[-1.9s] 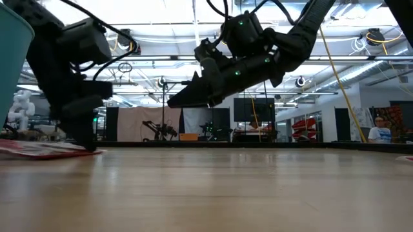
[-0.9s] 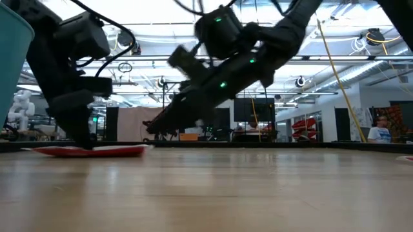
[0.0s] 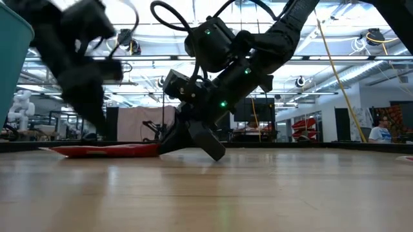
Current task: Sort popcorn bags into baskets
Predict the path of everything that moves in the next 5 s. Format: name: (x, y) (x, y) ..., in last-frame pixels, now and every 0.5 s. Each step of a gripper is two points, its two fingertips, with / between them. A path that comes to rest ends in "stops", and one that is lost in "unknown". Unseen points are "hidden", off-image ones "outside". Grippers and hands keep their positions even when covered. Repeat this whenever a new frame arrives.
red popcorn bag: (105, 151) (125, 131) (128, 128) (122, 112) (74, 38) hidden hidden hidden hidden hidden hidden
robot's left gripper: (107, 139)/(108, 138) (145, 71)/(142, 67) (138, 104)/(135, 110) (134, 110)/(134, 110) (84, 20)/(83, 18) outside outside outside stops
robot's right gripper: (163, 150)/(162, 149) (169, 120)/(169, 120) (173, 109)/(173, 109) (171, 106)/(171, 106) (166, 94)/(166, 96) (165, 91)/(165, 94) (164, 91)/(164, 94) (172, 106)/(172, 109) (170, 104)/(171, 108) (170, 103)/(170, 107) (168, 101)/(168, 104)

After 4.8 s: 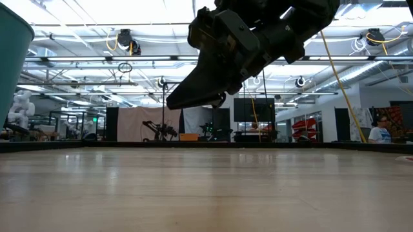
red popcorn bag: (409, 159) (409, 159) (409, 159) (409, 159) hidden hidden (358, 159) (358, 159) (358, 159) (332, 157) (310, 155)
robot's left gripper: outside outside outside (142, 2)/outside (176, 2)/outside (187, 2)/outside (210, 3)/outside (239, 26)/(244, 21) (240, 29)/(244, 24) (240, 37)/(244, 34) (237, 41)/(241, 38)
robot's right gripper: (170, 103)/(170, 107) (185, 83)/(185, 88) (350, 78)/(346, 83) outside outside (363, 158)/(363, 158) (330, 115)/(330, 115) outside outside (380, 154)/(365, 145) (366, 132)/(355, 128)

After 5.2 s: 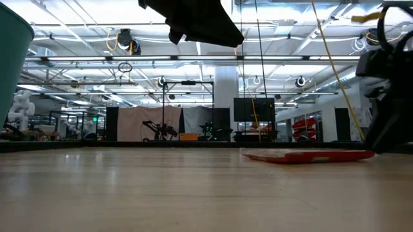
red popcorn bag: (310, 155) (307, 155) (308, 156) (294, 152) (278, 145) (256, 131) (231, 110) (189, 52) hidden hidden hidden
robot's left gripper: (237, 42)/(241, 39) (236, 41)/(240, 38) (232, 45)/(235, 41) (232, 47)/(236, 45) (239, 46)/(243, 44) (253, 94)/(265, 105) (246, 115)/(247, 117) (185, 18)/(185, 17) outside outside outside
robot's right gripper: (368, 143)/(360, 138) (379, 156)/(370, 155) (378, 138)/(361, 135) (359, 161)/(342, 150) (323, 136)/(323, 136) (299, 109)/(299, 109) (279, 98)/(279, 98) (270, 64)/(268, 66) (272, 65)/(268, 69) (274, 72)/(269, 75) (275, 82)/(271, 85)

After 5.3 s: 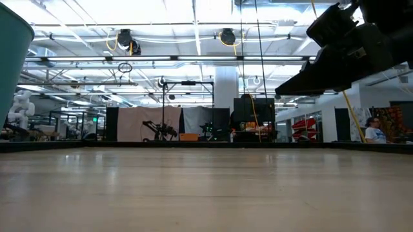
robot's left gripper: outside outside outside outside outside outside (158, 23)/(158, 22) (158, 56)/(158, 56) (123, 68)/(123, 68) (105, 75)/(105, 75) (102, 60)/(101, 60)
robot's right gripper: (277, 88)/(274, 91) (275, 81)/(272, 84) (275, 82)/(272, 85) (276, 82)/(272, 85) (278, 83)/(273, 86) (282, 71)/(277, 75) (290, 51)/(290, 52) (305, 66)/(305, 66) (309, 83)/(308, 83) (309, 75)/(309, 75) (312, 53)/(312, 53)

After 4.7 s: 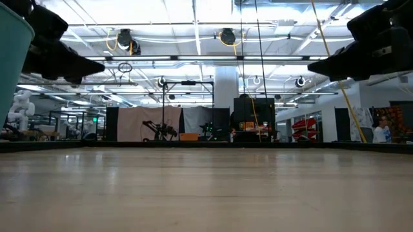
robot's left gripper: (104, 68)/(103, 68) (101, 60)/(101, 60) (101, 60)/(101, 60) (101, 60)/(101, 60) (99, 63)/(99, 63) (102, 54)/(102, 54) (96, 56)/(95, 56) (98, 55)/(97, 55) (94, 53)/(94, 52) stops
robot's right gripper: (309, 70)/(309, 70) (316, 51)/(316, 51) (330, 46)/(330, 46) (319, 66)/(319, 66) stops

